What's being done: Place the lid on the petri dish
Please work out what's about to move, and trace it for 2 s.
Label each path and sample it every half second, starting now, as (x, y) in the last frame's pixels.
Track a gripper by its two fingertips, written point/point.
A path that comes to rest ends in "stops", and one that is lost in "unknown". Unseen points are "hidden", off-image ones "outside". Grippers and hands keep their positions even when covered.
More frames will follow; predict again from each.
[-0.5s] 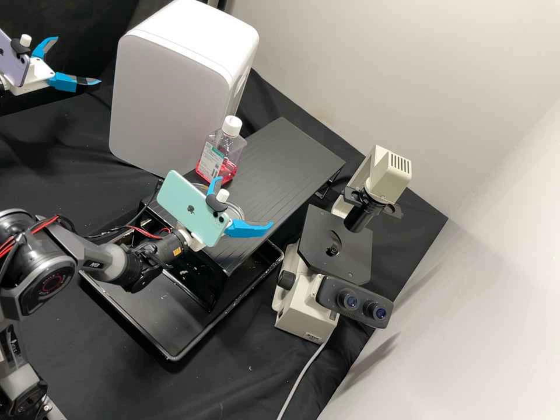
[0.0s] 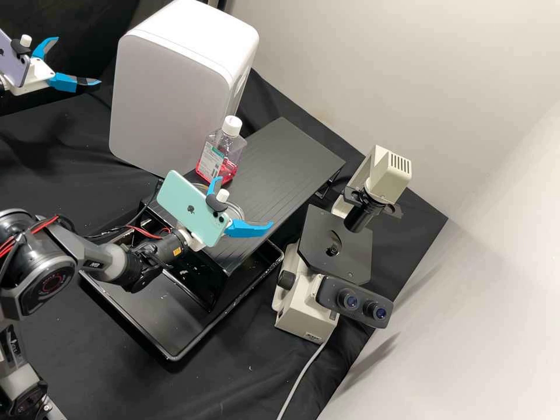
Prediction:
robot's left gripper: (95, 84)/(54, 43) (101, 123)/(76, 77) (89, 164)/(79, 115) (76, 195)/(79, 143) (66, 201)/(75, 148)

